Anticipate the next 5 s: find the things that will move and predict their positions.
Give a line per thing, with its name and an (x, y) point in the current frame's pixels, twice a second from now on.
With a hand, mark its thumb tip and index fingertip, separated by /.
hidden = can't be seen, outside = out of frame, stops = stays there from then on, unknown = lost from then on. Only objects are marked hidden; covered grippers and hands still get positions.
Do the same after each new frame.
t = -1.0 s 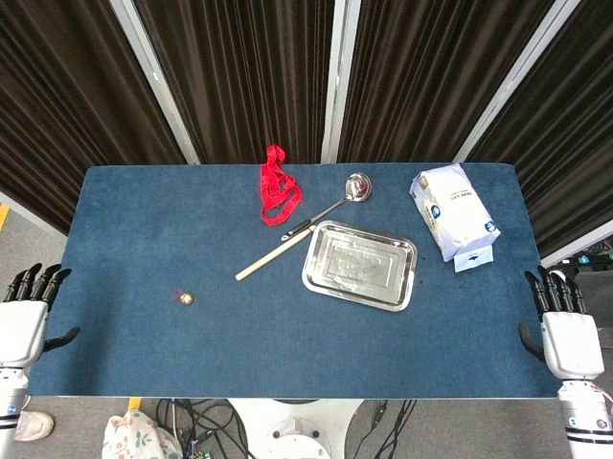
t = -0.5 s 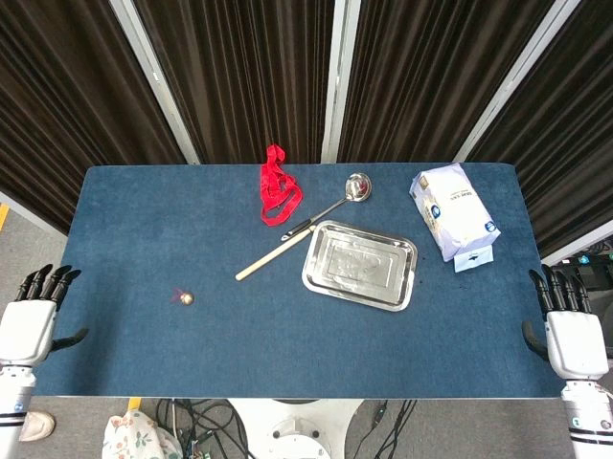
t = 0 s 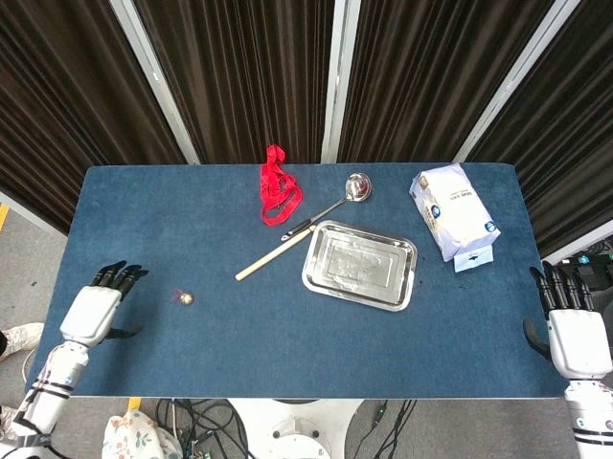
small brass bell with red string: (185, 297) (185, 297) (185, 297) (185, 297) (185, 297) (185, 297) (185, 298) (187, 298) (186, 293) (180, 283) (169, 276)
left robot hand: (141, 327)/(148, 272) (175, 326)/(184, 277) (180, 315)/(188, 281) (180, 308)/(185, 287) (182, 304)/(184, 291) (183, 302)/(184, 293) (184, 301)/(184, 293) (185, 300)/(185, 293) (183, 295)/(183, 288) (177, 285)/(177, 278) (167, 278)/(167, 271)

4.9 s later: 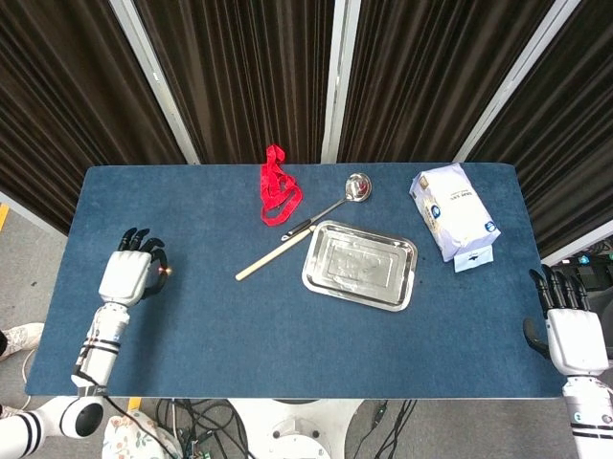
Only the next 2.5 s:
small brass bell with red string: (166, 272) (178, 286) (173, 281) (181, 287) stops
left robot hand: (164, 273)/(164, 267) (175, 288)/(176, 281) (170, 282)/(171, 276) (177, 289)/(178, 282) (180, 293)/(181, 286) (175, 296)/(178, 267)

